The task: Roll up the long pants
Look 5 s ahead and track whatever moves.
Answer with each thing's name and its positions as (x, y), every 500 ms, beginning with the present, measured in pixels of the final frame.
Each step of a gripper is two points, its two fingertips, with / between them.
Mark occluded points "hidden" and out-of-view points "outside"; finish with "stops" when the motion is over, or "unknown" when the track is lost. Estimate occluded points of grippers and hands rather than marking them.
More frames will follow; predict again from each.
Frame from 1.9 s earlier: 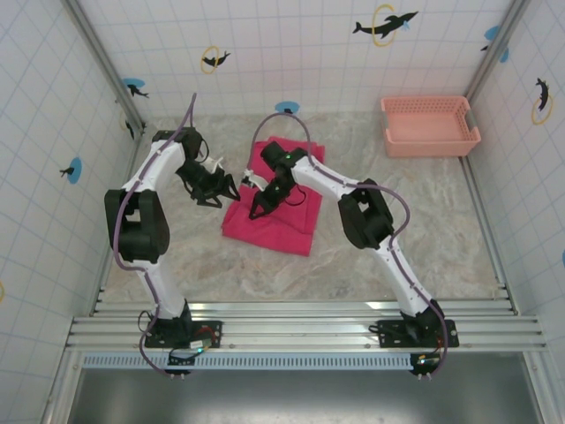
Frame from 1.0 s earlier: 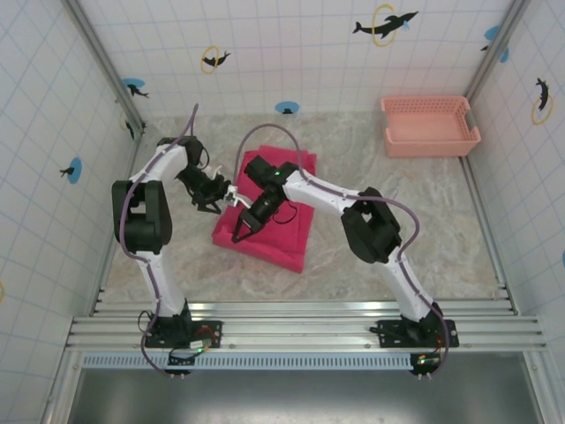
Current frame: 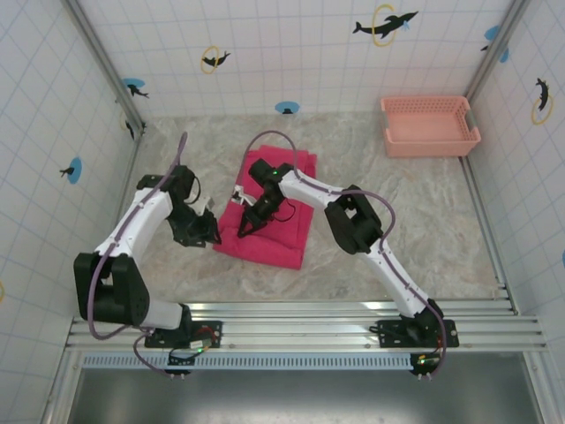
magenta long pants: (268, 208) (269, 207) (269, 206) (272, 204) (271, 203) (268, 199) (269, 211) (271, 213) (275, 209) (279, 205) (287, 206)
robot's left gripper: (206, 244)/(220, 242) (221, 240)/(238, 237) (222, 244)/(237, 241) (224, 238)/(240, 235) (224, 236)/(239, 234) (220, 234)/(236, 233) (203, 204)/(222, 201) (213, 216)/(233, 216) (235, 219)/(254, 222) (224, 213)/(241, 223) (239, 208)/(254, 219)
robot's right gripper: (240, 235)/(241, 235) (239, 234)/(241, 234) (269, 205)/(276, 200) (293, 278)/(293, 262) (290, 263)/(289, 247) (278, 248)/(278, 245) (269, 261)/(270, 259) (274, 241)/(275, 242) (278, 242)/(280, 243) (283, 237)/(285, 238) (288, 241)/(290, 242)

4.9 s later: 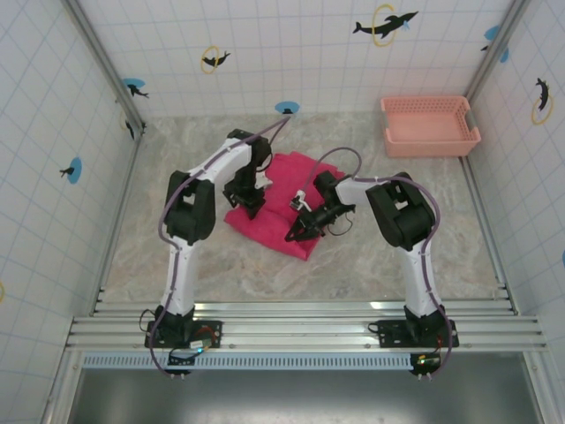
magenta long pants: (286, 206) (289, 205) (290, 204) (288, 209) (286, 215) (285, 219) (289, 214) (288, 214) (290, 213) stops
robot's left gripper: (235, 208)/(250, 219) (240, 209)/(255, 219) (240, 209)/(255, 220) (239, 211)/(255, 221) (233, 209)/(253, 220) (213, 172)/(240, 183) (222, 189)/(247, 201) (236, 188)/(260, 202) (231, 200)/(255, 212) (243, 207)/(267, 218) (243, 207)/(267, 219)
robot's right gripper: (287, 240)/(289, 241) (297, 223)/(306, 220) (295, 263)/(301, 236) (287, 254)/(291, 230) (287, 243)/(288, 238) (280, 248)/(282, 246) (287, 235)/(289, 235) (293, 241)/(295, 242) (294, 238)/(296, 239) (294, 236)/(299, 239) (300, 235)/(316, 214)

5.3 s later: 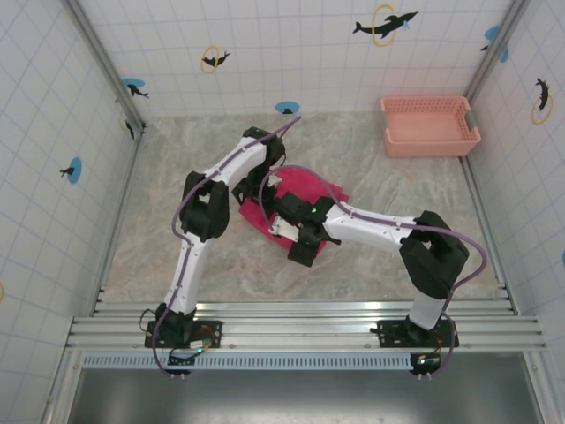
magenta long pants: (293, 209) (293, 209) (285, 207) (288, 217) (299, 207) (301, 205) (304, 202) (304, 202) (307, 202) stops
robot's left gripper: (243, 207)/(266, 219) (243, 208)/(265, 221) (234, 203)/(257, 216) (217, 180)/(244, 191) (242, 189)/(267, 201) (257, 188)/(282, 196) (258, 184)/(285, 194) (273, 180)/(300, 185) (275, 184)/(301, 190) (276, 186)/(303, 191) (277, 190)/(303, 193)
robot's right gripper: (299, 258)/(310, 231) (298, 259)/(305, 233) (292, 243)/(295, 234) (284, 236)/(287, 235) (294, 226)/(295, 227) (295, 224)/(299, 227) (297, 225)/(301, 228) (296, 225)/(300, 228) (306, 218)/(323, 217) (298, 237)/(315, 214) (296, 235)/(311, 213)

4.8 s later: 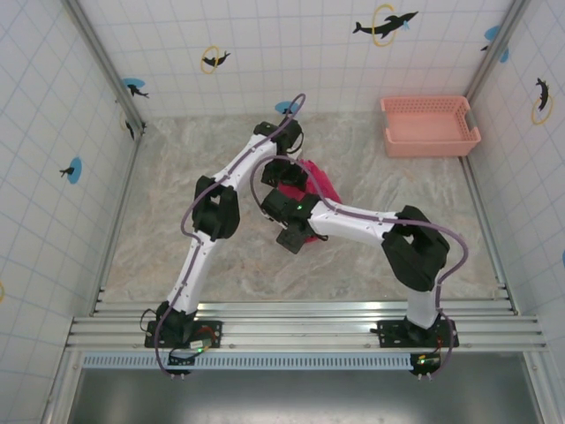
magenta long pants: (307, 201) (309, 196) (303, 190) (296, 186) (300, 187) (304, 187) (308, 187) (311, 183) (309, 177) stops
robot's left gripper: (277, 188)/(303, 192) (275, 186)/(301, 188) (271, 182)/(297, 183) (247, 162)/(276, 165) (253, 190)/(281, 190) (262, 189)/(289, 186) (266, 191)/(292, 188) (266, 193)/(292, 189) (253, 179)/(279, 173) (254, 176)/(281, 169) (278, 182)/(304, 175)
robot's right gripper: (292, 240)/(308, 217) (294, 228)/(306, 207) (301, 216)/(307, 212) (297, 211)/(301, 213) (300, 216)/(303, 218) (304, 214)/(323, 204) (295, 230)/(312, 206) (297, 213)/(311, 193) (302, 195)/(309, 190) (298, 186)/(302, 188) (306, 189)/(309, 192)

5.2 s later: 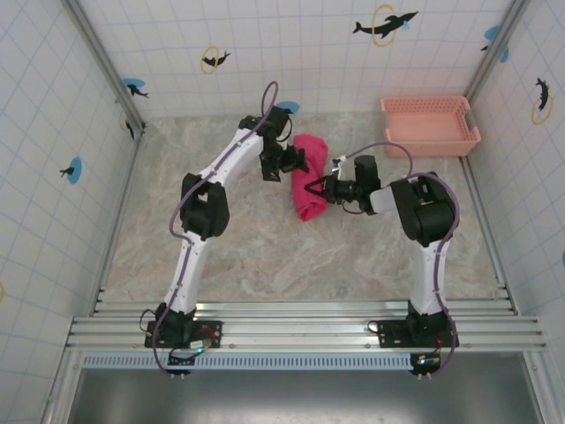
magenta long pants: (310, 176) (311, 178) (313, 181) (321, 180) (322, 181) (321, 176) (320, 168) (323, 152) (333, 119) (389, 100) (424, 94)
robot's left gripper: (282, 180)/(307, 172) (295, 176)/(319, 166) (306, 181)/(316, 176) (319, 180)/(325, 176) (319, 181)/(325, 176) (324, 173)/(328, 167) (320, 168)/(324, 161) (323, 150)/(328, 137) (318, 125)/(323, 102) (285, 133)/(292, 111) (274, 152)/(283, 131)
robot's right gripper: (306, 189)/(309, 192) (307, 192)/(310, 195) (307, 195)/(313, 199) (339, 194)/(348, 203) (331, 188)/(341, 195) (332, 180)/(342, 192) (322, 179)/(324, 182) (325, 162)/(327, 165) (333, 129)/(336, 132) (370, 108)/(375, 111) (422, 100)/(428, 104)

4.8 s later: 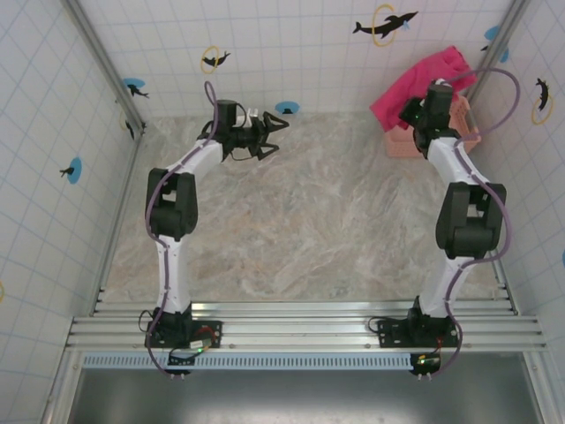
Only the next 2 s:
magenta long pants: (423, 89) (426, 102) (428, 115) stops
robot's left gripper: (279, 147)/(288, 126) (258, 151)/(270, 131) (233, 159)/(250, 143) (209, 170)/(234, 166) (205, 202)/(230, 213)
robot's right gripper: (407, 102)/(412, 106) (426, 105)/(431, 110) (413, 93)/(433, 112) (407, 102)/(437, 117) (382, 202)/(414, 198)

